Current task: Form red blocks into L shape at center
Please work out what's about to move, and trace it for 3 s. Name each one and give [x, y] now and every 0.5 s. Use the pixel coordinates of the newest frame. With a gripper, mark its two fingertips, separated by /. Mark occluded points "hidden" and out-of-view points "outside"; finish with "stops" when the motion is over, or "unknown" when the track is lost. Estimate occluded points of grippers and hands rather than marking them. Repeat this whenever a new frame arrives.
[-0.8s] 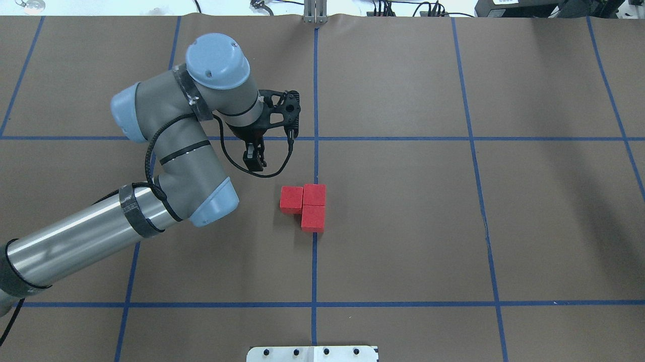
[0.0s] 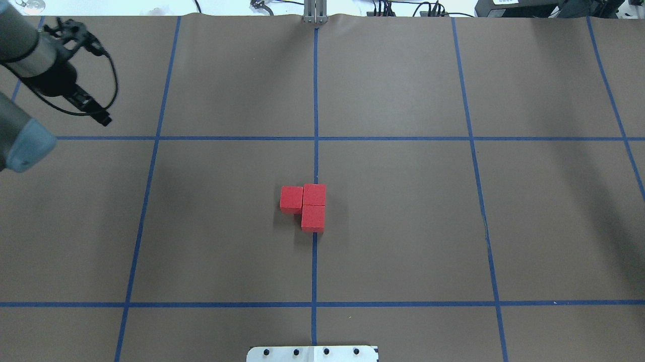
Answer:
robot's left gripper: [86, 104]/[113, 125] outside outside outside outside outside outside

